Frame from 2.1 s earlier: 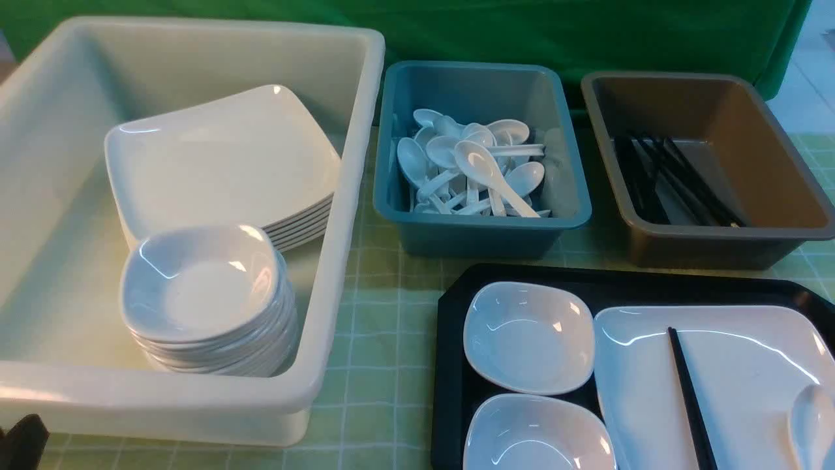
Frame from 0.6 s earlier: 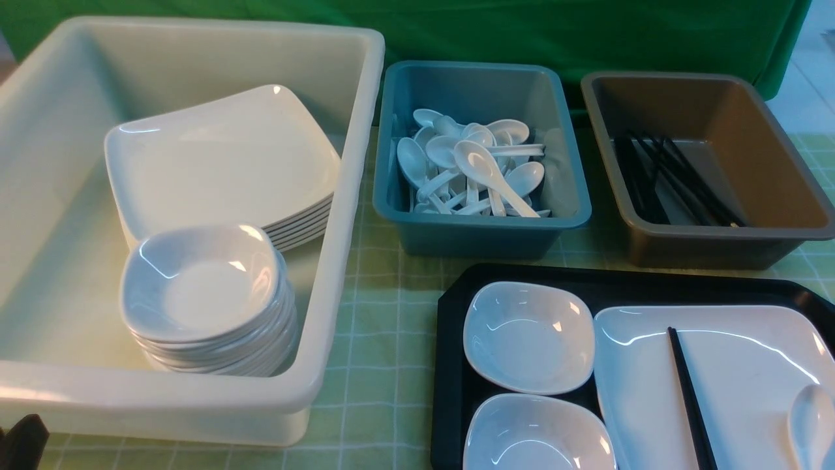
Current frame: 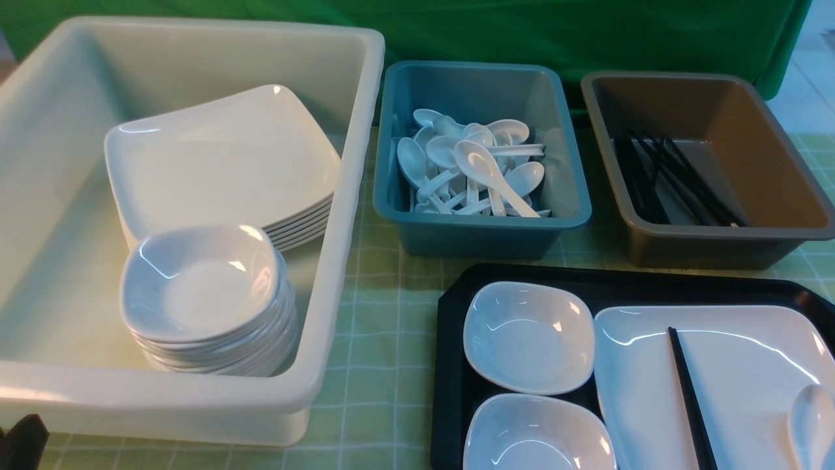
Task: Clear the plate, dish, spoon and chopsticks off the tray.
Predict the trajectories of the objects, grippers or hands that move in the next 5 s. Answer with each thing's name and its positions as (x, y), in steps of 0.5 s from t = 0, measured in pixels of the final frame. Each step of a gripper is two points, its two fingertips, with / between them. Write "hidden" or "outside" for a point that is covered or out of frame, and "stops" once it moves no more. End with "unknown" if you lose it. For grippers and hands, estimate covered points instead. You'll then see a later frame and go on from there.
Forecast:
white spoon: (814, 436) (814, 436) (814, 436) (814, 436) (814, 410) (815, 313) (582, 91) (522, 174) stops
robot's right gripper: outside outside outside outside outside (812, 408)/(828, 409) (571, 82)/(583, 80) (476, 117)/(502, 111) (639, 101)/(641, 101) outside/(754, 468) outside

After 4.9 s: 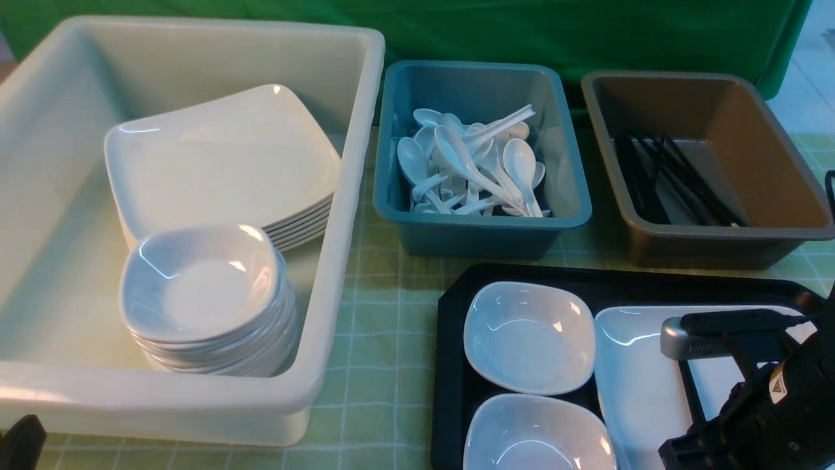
black chopsticks: (693, 406) (693, 406) (669, 401) (711, 270) (752, 139) (708, 156) (679, 180) stops
robot's left gripper: outside/(31, 425) outside/(31, 425) outside/(31, 425) outside/(31, 425) outside/(31, 425) outside/(31, 425) outside/(31, 425) outside/(31, 425) (41, 405)/(33, 384) outside (168, 195)/(168, 195)
robot's right gripper: outside outside outside (757, 463)/(772, 460) (771, 166)/(784, 164) (683, 156)/(703, 153) (772, 152)/(778, 151) outside outside outside outside

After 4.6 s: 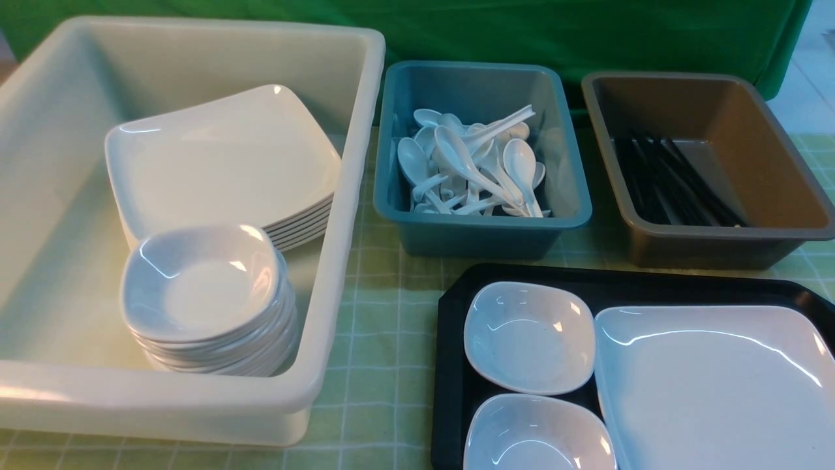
small white dish: (528, 337) (528, 337) (528, 337) (529, 336) (534, 333) (545, 325) (552, 326) (495, 265) (310, 206) (173, 274) (194, 278)
robot's left gripper: outside (270, 242)/(270, 242) (466, 400)/(474, 400) (459, 381)/(498, 371) (480, 380)/(514, 365) (484, 357)/(514, 343) (503, 347)/(507, 345) (511, 209)/(514, 208) (143, 128)/(146, 126) (92, 250)/(94, 248) (119, 311)/(127, 304)

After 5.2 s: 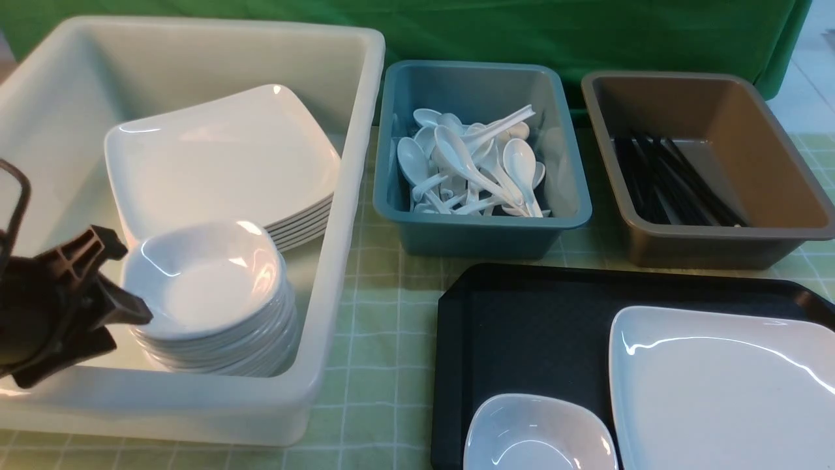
small white dish: (539, 446) (539, 446) (539, 446) (539, 446) (539, 446) (541, 447) (524, 396) (378, 178) (211, 200) (207, 257) (196, 272)
robot's left gripper: (113, 332)/(139, 307) (124, 233)/(155, 212) (391, 443)/(391, 444) (489, 381)/(510, 395) (488, 371)/(515, 405) (489, 401)/(515, 432) (515, 388)/(517, 390) (262, 96)/(265, 96) (157, 246)/(159, 244) (143, 271)/(149, 266) (113, 327)/(154, 301)

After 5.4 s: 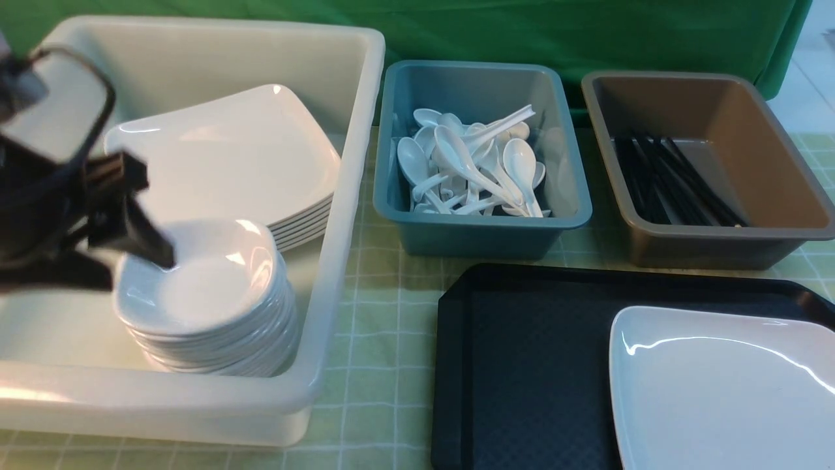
white square plate: (733, 402) (733, 402) (733, 402) (733, 402) (741, 402) (762, 394) (710, 241) (491, 74) (215, 43) (178, 110) (209, 154)
black tray: (642, 381) (642, 381) (642, 381) (642, 381) (649, 381) (660, 380) stops
robot's left gripper: (112, 278)/(164, 255) (455, 338)/(456, 338) (606, 455)/(647, 461) (592, 440)/(642, 443) (630, 435)/(678, 431) (661, 427)/(665, 427) (667, 236)/(671, 235) outside outside (74, 132)/(75, 130) (112, 184)/(113, 182)

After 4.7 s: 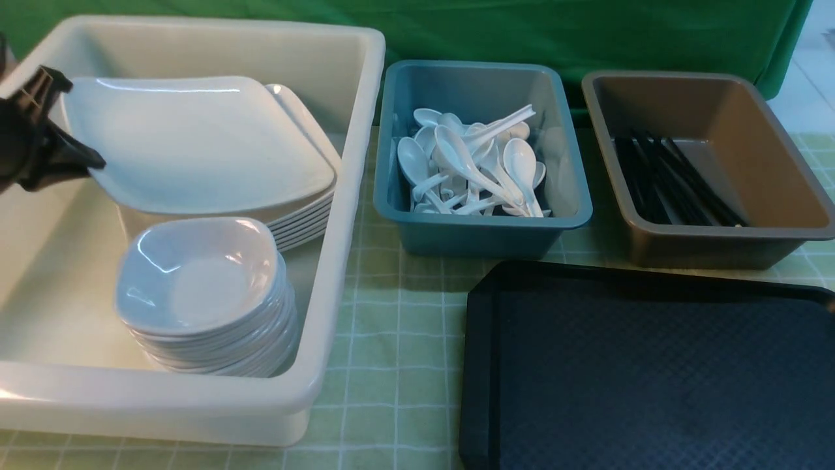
white square plate: (197, 145) (213, 157) (218, 162) stops
robot's left gripper: (96, 160)/(97, 158) (108, 187)/(115, 178) (77, 122)/(96, 105) (114, 28)/(114, 28) (144, 22)/(144, 22) (141, 23)/(141, 23) (149, 60)/(149, 60) (67, 151)/(68, 151) (30, 228)/(30, 228) outside outside

